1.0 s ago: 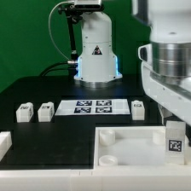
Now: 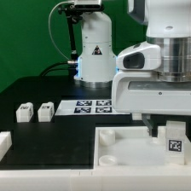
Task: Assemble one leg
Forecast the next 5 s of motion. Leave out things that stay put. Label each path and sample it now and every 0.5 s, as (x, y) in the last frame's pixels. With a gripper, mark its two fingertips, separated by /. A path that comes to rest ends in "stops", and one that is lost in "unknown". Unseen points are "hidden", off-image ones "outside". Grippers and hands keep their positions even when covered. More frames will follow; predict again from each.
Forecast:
robot gripper: (155, 137)/(189, 138) (163, 136)/(185, 141) (171, 136)/(179, 144) (179, 136)/(174, 147) (172, 133)/(182, 146) (164, 130)/(189, 145) (159, 133)/(189, 141) (163, 135)/(188, 141) (170, 135)/(182, 144) (175, 136)/(177, 149) (174, 131)/(177, 152)

